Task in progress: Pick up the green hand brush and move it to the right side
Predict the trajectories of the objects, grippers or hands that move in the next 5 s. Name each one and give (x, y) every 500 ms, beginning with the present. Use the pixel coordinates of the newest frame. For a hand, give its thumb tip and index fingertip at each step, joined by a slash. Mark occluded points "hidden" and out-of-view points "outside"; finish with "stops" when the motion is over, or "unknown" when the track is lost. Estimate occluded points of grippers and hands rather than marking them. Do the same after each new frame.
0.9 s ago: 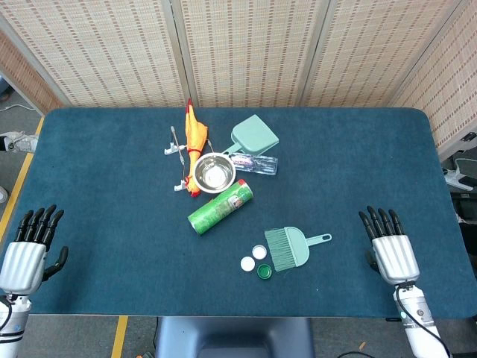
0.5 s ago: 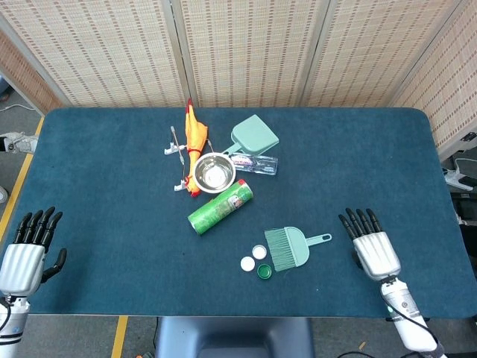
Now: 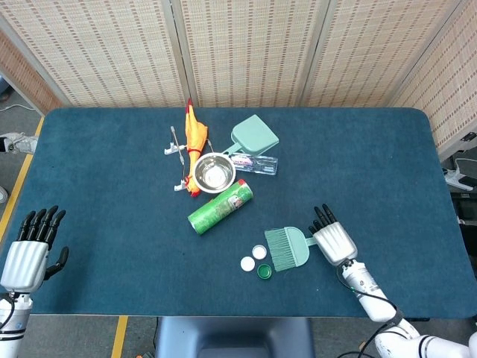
green hand brush: (294, 247) (294, 247) (294, 248) (295, 242) (284, 237) (258, 249) (247, 262) (259, 253) (274, 241) (303, 218) (305, 211)
left robot hand: (66, 248)/(64, 211) (66, 248)/(63, 212) (67, 249)/(66, 212) (67, 249)/(66, 213) (70, 250)/(70, 214) (70, 252)/(70, 214) (69, 252)/(69, 216) (69, 253)/(69, 217) (69, 254)/(70, 217) (71, 254)/(72, 218) (74, 254)/(76, 218)
right robot hand: (317, 242)/(310, 227) (312, 241)/(306, 229) (312, 241)/(305, 229) (313, 236)/(306, 224) (304, 229)/(295, 218) (276, 234)/(265, 227) (269, 246)/(262, 237) (282, 240)/(273, 230) (298, 229)/(289, 219) (327, 209)/(318, 197) (333, 201)/(326, 189)

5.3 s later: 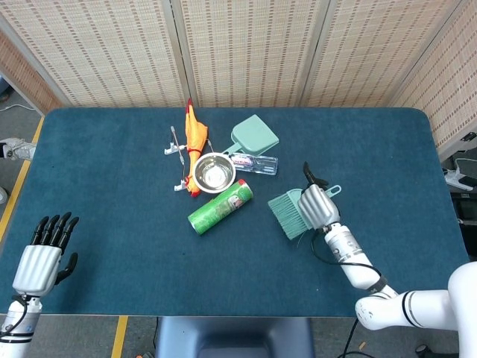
green hand brush: (300, 211) (295, 212) (320, 203) (355, 193) (346, 201) (345, 218) (358, 212) (360, 202) (335, 227) (330, 245) (332, 247)
green bottle cap: hidden (323, 225) hidden (341, 228) (341, 228) hidden hidden hidden (359, 214) stops
left robot hand: (75, 254)/(78, 219) (75, 254)/(77, 218) (74, 255)/(77, 219) (79, 255)/(82, 220) (81, 256)/(85, 220) (83, 257)/(88, 222) (86, 259)/(92, 224) (83, 257)/(88, 222) (80, 257)/(84, 222) stops
right robot hand: (330, 200)/(324, 188) (322, 203)/(316, 191) (344, 195)/(338, 183) (377, 187)/(371, 175) (374, 193)/(369, 182) (373, 207)/(367, 196) (384, 203)/(377, 191) (389, 196)/(382, 184) (359, 221)/(351, 210) (351, 239)/(344, 229) (365, 244)/(356, 211)

